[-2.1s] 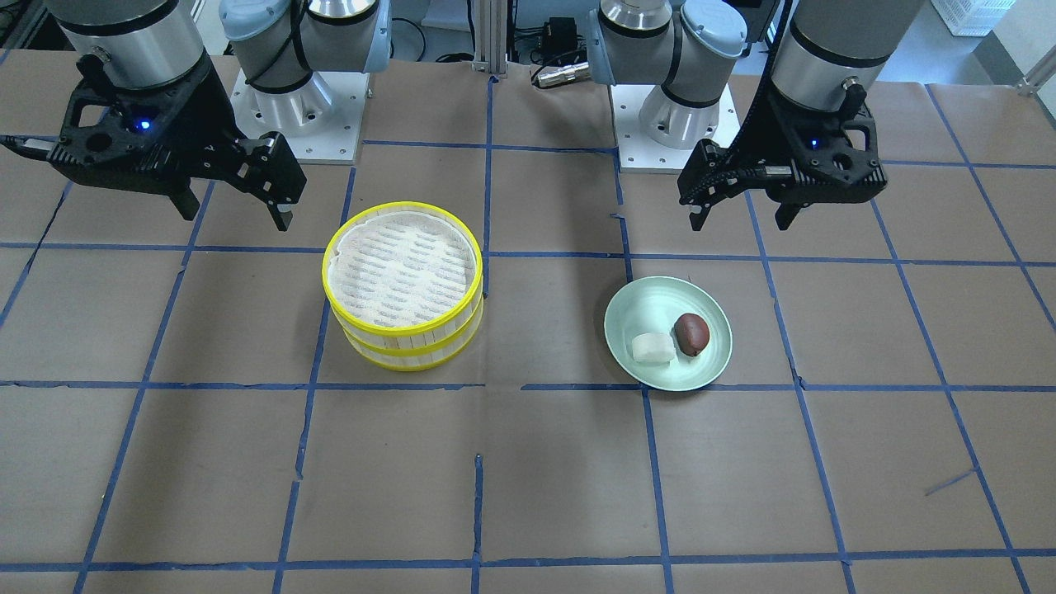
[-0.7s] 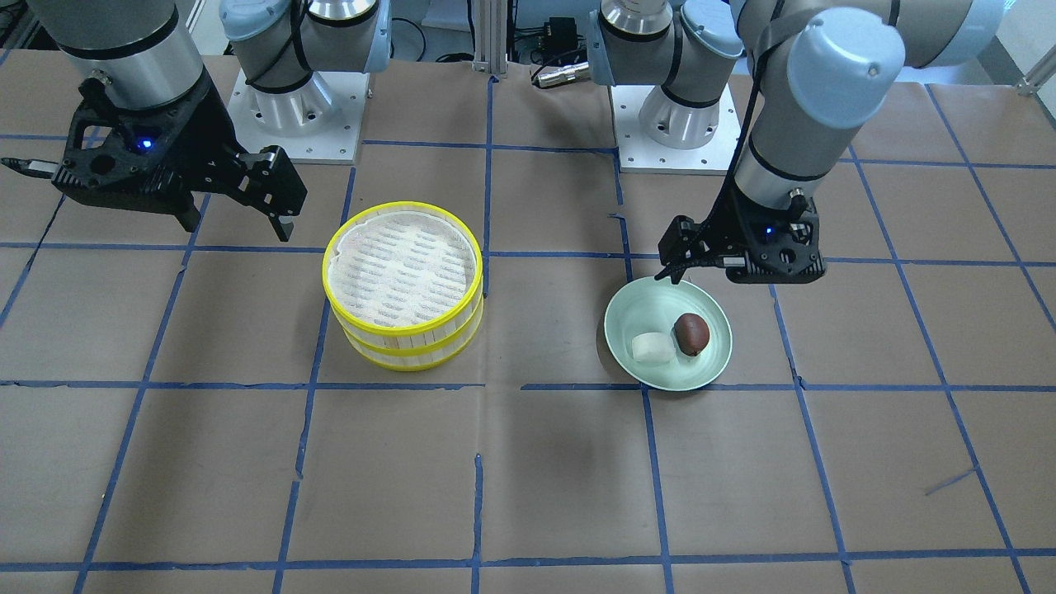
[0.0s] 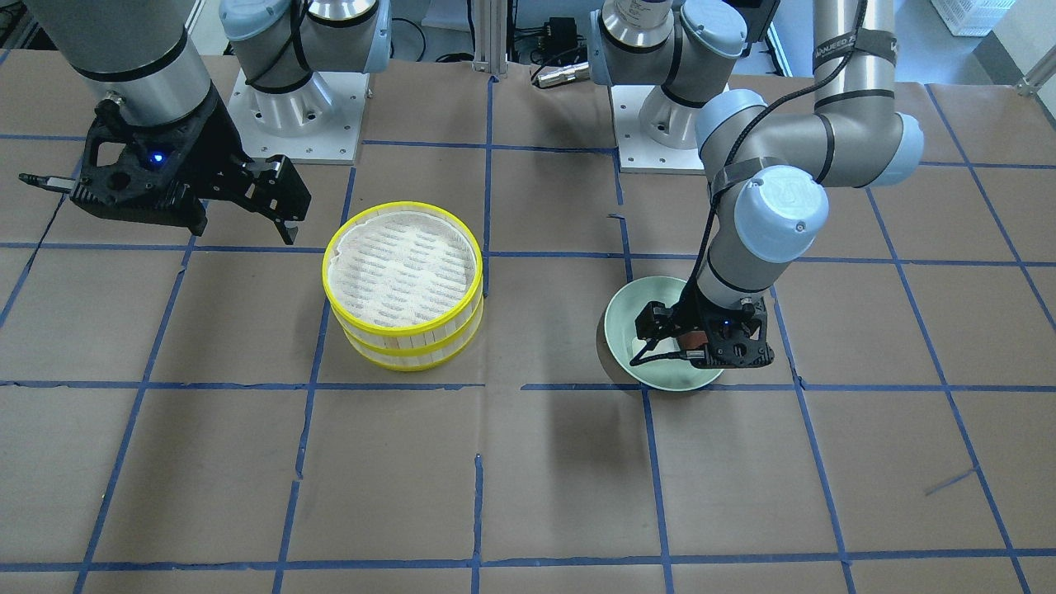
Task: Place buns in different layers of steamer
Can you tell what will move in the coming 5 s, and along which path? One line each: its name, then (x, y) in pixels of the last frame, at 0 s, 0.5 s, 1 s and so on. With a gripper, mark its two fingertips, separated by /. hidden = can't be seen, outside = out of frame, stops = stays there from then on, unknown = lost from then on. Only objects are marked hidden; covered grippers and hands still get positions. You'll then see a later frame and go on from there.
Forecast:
yellow-rimmed steamer layer: (403, 276) (403, 276) (403, 276) (403, 276) (403, 276) (403, 276) (403, 276) (405, 277) (373, 276) (315, 274) (265, 270)
white bun: (650, 348) (650, 348) (650, 348) hidden hidden hidden (660, 342) (651, 332) (608, 321) (544, 310) (491, 302)
robot's left gripper: (711, 342)/(651, 344) (697, 346)/(641, 350) (689, 345)/(634, 350) (666, 343)/(628, 345) (651, 356)/(646, 356) (665, 350)/(660, 350) (667, 334)/(664, 335) (662, 331)/(659, 331) (598, 318)/(595, 319) (566, 312)/(563, 313) (472, 294)/(469, 294)
robot's right gripper: (289, 236)/(207, 228) (305, 243)/(229, 235) (336, 272)/(273, 266) (344, 273)/(288, 269) (341, 272)/(304, 270) (336, 271)/(313, 270) (334, 270)/(317, 269) (330, 269)/(325, 269) (313, 268)/(308, 268) (246, 268)/(241, 268) (172, 258)/(166, 258)

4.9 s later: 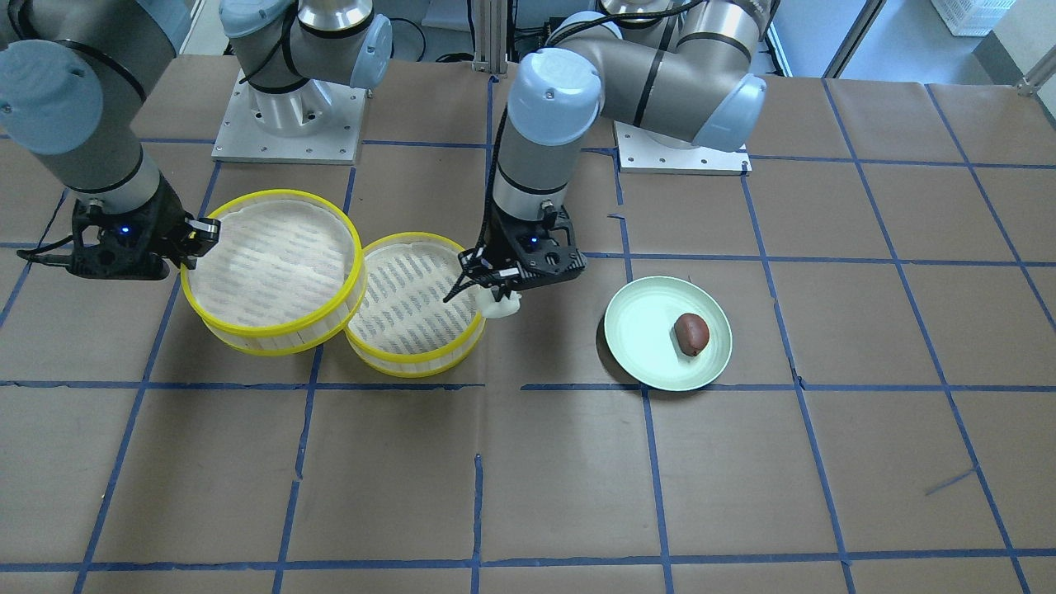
yellow-rimmed steamer layer: (274, 272) (244, 264) (213, 255) (249, 258) (310, 266) (385, 273) (404, 276) stops
white bun: (498, 302) (472, 303) (446, 305) (439, 306) (439, 307) hidden hidden hidden hidden hidden hidden
robot's left gripper: (500, 296)/(497, 297) (441, 296)/(436, 297) (443, 296)/(406, 302) (564, 329)/(495, 328) (697, 321)/(634, 320) (726, 317)/(668, 320) (724, 317)/(667, 323) (716, 320)/(662, 328) (703, 323)/(672, 327) (705, 329)/(699, 330) (680, 310)/(675, 311)
robot's right gripper: (191, 261)/(185, 261) (130, 252)/(124, 252) (119, 249)/(113, 249) (131, 246)/(125, 246) (225, 256)/(220, 256) (311, 263)/(306, 263) (326, 266)/(321, 265) (328, 271)/(322, 270) stops

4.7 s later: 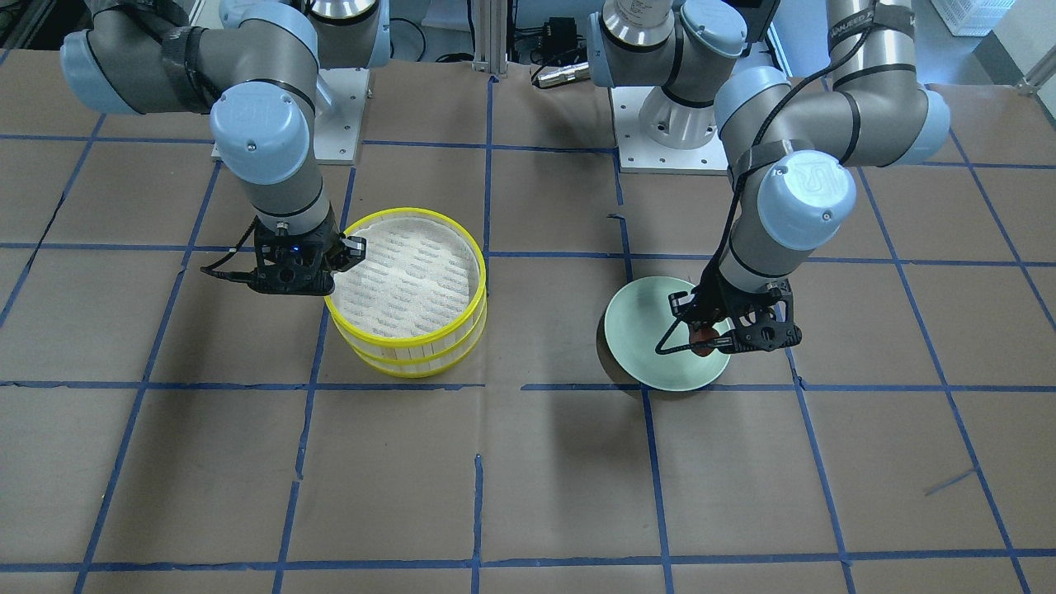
brown bun: (703, 338) (673, 321) (644, 305) (615, 290) (592, 290) (568, 289) (501, 281) (433, 275) (404, 283) stops
robot's left gripper: (701, 323)/(696, 324) (657, 302)/(652, 302) (635, 284)/(629, 284) (619, 278)/(613, 278) (613, 278)/(607, 279) (579, 276)/(573, 276) (486, 282)/(481, 282) (432, 262)/(426, 263) (434, 247)/(400, 251) (500, 274)/(433, 266) (652, 275)/(579, 260)
robot's right gripper: (328, 274)/(323, 274) (329, 274)/(324, 274) (329, 273)/(324, 273) (332, 273)/(318, 272) (336, 277)/(287, 274) (304, 268)/(247, 263) (276, 219)/(210, 212) (273, 211)/(204, 204) (275, 208)/(205, 201) (278, 201)/(205, 194) (285, 199)/(203, 191)

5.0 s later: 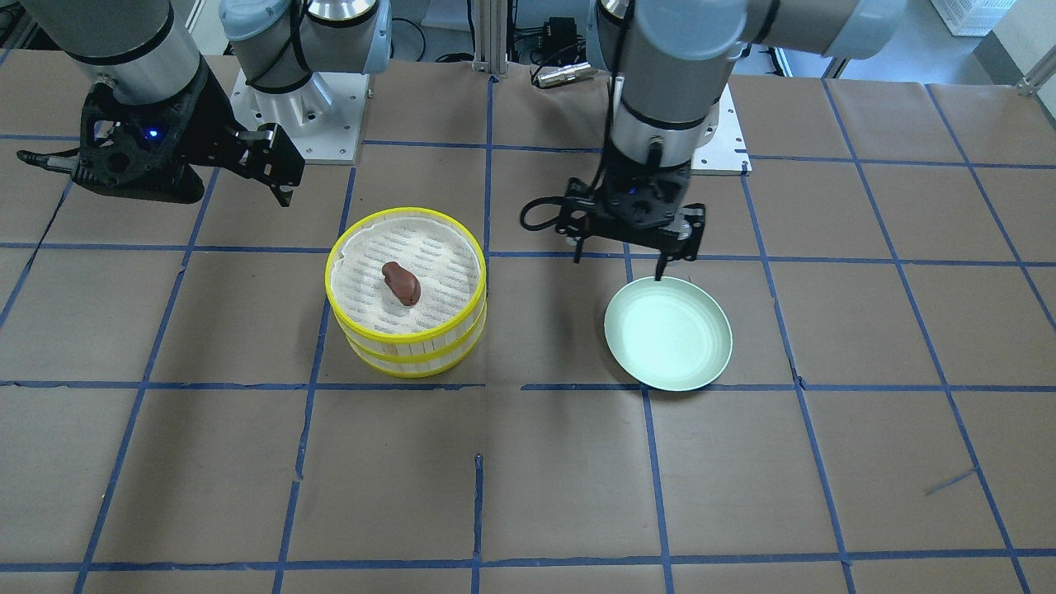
robot's left gripper: (652, 275)/(579, 260) (750, 235)/(673, 223) (760, 225)/(683, 212) (767, 219)/(690, 207) (766, 219)/(688, 207) (765, 219)/(688, 207) (763, 218)/(686, 206) (759, 207)/(682, 195) stops

